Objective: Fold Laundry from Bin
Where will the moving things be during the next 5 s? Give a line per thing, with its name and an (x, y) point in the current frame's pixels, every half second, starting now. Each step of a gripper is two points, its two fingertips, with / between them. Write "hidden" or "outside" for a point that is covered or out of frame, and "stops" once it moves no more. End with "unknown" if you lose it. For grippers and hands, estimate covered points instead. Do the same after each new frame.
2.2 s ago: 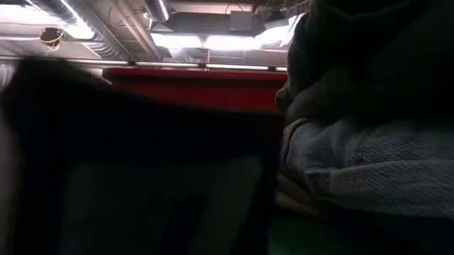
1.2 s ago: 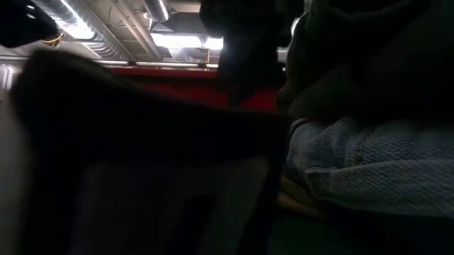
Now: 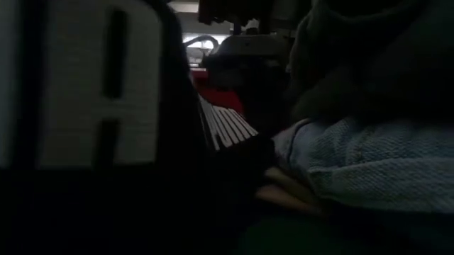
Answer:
navy Puma boxer briefs: (117, 156) (115, 158) (113, 159) (112, 159) (110, 160) (108, 164) (107, 169) (109, 183) (112, 191) stops
left gripper: (39, 166)/(25, 166) (37, 166)/(27, 166) (35, 166)/(28, 166) (28, 166)/(21, 166) (10, 165)/(5, 165) (0, 163)/(0, 163) outside outside outside outside outside
right gripper: (261, 159)/(268, 157) (262, 160)/(268, 159) (262, 160)/(268, 160) (263, 160)/(269, 160) (266, 160)/(272, 160) (269, 160)/(274, 160) (270, 159)/(275, 159) (271, 143)/(276, 143) (228, 130)/(233, 130) (181, 130)/(186, 128) (188, 140)/(193, 139)

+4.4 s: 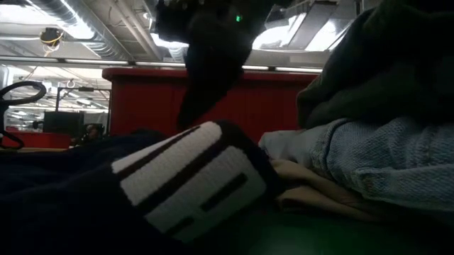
navy Puma boxer briefs: (113, 191) (114, 192) (115, 192) (115, 193) (115, 193) (120, 193) (125, 193) stops
left gripper: outside outside outside outside outside outside outside outside (0, 131)/(0, 131) (33, 135)/(31, 134) (63, 144)/(58, 143)
right gripper: (179, 127)/(184, 126) (186, 138)/(192, 137) (193, 149)/(199, 148) (199, 158)/(205, 158) (219, 158)/(224, 158) (237, 158)/(243, 158) (246, 158)/(252, 158) (255, 156)/(261, 156) (237, 117)/(242, 117) (229, 108)/(233, 107) (223, 109)/(228, 107)

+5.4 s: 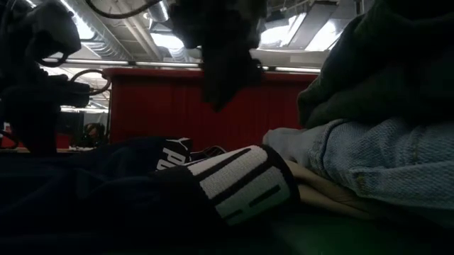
navy Puma boxer briefs: (126, 193) (124, 193) (124, 193) (124, 193) (124, 193) (124, 193) (127, 193) (140, 188) (139, 186) stops
left gripper: (50, 164)/(44, 164) (50, 169)/(44, 169) (50, 169)/(44, 169) (50, 169)/(45, 169) (51, 169)/(45, 169) (51, 169)/(46, 169) (53, 168)/(47, 168) (56, 167)/(51, 167) (61, 165)/(56, 165) (65, 163)/(60, 163) (66, 162)/(60, 162)
right gripper: (215, 111)/(220, 109) (246, 97)/(252, 95) (265, 98)/(274, 95) (219, 110)/(230, 120) (182, 123)/(194, 143) (179, 136)/(188, 153) (182, 143)/(186, 147) (234, 140)/(239, 144) (249, 140)/(254, 143) (260, 139)/(268, 143) (257, 133)/(274, 140)

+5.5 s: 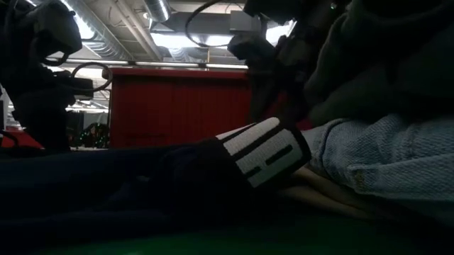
navy Puma boxer briefs: (140, 184) (140, 184) (140, 184) (140, 184) (140, 184) (138, 184) (137, 184) (137, 184) (137, 184) (148, 190) (167, 200)
left gripper: (67, 161)/(61, 161) (72, 149)/(58, 148) (79, 125)/(48, 126) (73, 112)/(29, 119) (54, 139)/(4, 145) (18, 161)/(0, 162) (14, 158)/(0, 160) (37, 140)/(6, 141) (70, 127)/(34, 126) (79, 147)/(70, 147) (70, 163)/(62, 163)
right gripper: (254, 127)/(280, 138) (229, 106)/(249, 117) (210, 87)/(221, 102) (207, 99)/(216, 110) (219, 142)/(224, 145) (226, 151)/(231, 154) (235, 149)/(241, 151) (226, 127)/(233, 126) (211, 93)/(220, 90) (234, 127)/(247, 124) (264, 205)/(277, 202)

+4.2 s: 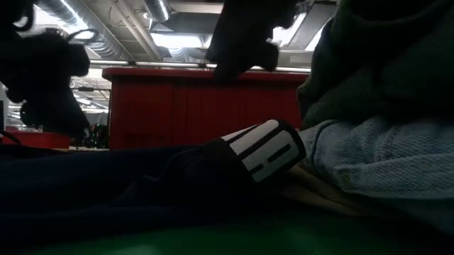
navy Puma boxer briefs: (137, 184) (156, 194) (173, 200) (178, 201) (174, 200) (174, 200) (173, 200) (174, 199) (177, 197) stops
left gripper: (85, 138)/(75, 137) (75, 154)/(67, 153) (66, 162)/(59, 162) (57, 164)/(50, 164) (47, 169)/(40, 169) (47, 170)/(40, 170) (47, 170)/(40, 170) (47, 170)/(40, 170) (48, 170)/(41, 170) (51, 163)/(43, 163) (57, 130)/(49, 129)
right gripper: (216, 79)/(228, 78) (246, 158)/(259, 155) (270, 207)/(281, 204) (265, 179)/(273, 177) (221, 124)/(230, 124) (251, 159)/(260, 159) (234, 169)/(241, 169) (245, 171)/(251, 171) (263, 165)/(269, 165) (269, 160)/(276, 160) (260, 136)/(266, 136)

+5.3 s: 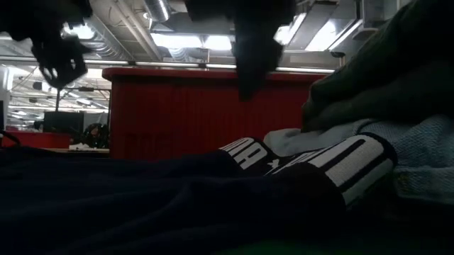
navy Puma boxer briefs: (177, 196) (177, 196) (177, 196) (177, 196) (177, 197) (175, 197) (173, 197) (168, 197) (161, 198) (160, 190) (160, 168)
left gripper: (61, 89)/(55, 86) (45, 38)/(38, 35) outside outside outside outside outside outside outside outside outside
right gripper: (243, 100)/(248, 99) (254, 59)/(262, 62) (276, 51)/(310, 51) (299, 144)/(404, 145) (302, 185)/(388, 215) (297, 195)/(369, 223) (292, 195)/(358, 223) (283, 194)/(341, 220) (272, 192)/(320, 215) (269, 165)/(308, 183) (267, 100)/(288, 108)

